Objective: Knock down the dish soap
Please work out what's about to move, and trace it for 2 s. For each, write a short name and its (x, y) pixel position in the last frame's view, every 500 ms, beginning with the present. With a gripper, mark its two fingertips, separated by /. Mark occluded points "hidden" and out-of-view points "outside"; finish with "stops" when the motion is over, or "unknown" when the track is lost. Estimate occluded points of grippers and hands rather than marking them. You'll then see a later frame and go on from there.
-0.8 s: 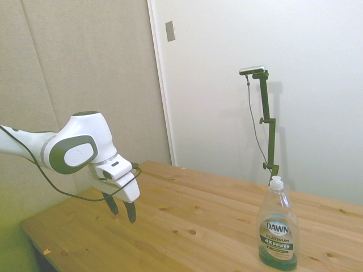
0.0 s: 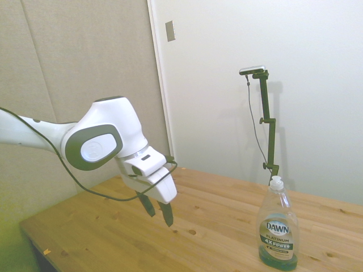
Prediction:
Dawn dish soap bottle: (277, 228) (277, 228) (277, 228) (279, 225) (281, 222)
robot gripper: (153, 216)/(170, 226) (209, 223)/(221, 229) (258, 228)/(264, 230) (275, 219)/(278, 220) (277, 199)/(280, 200)

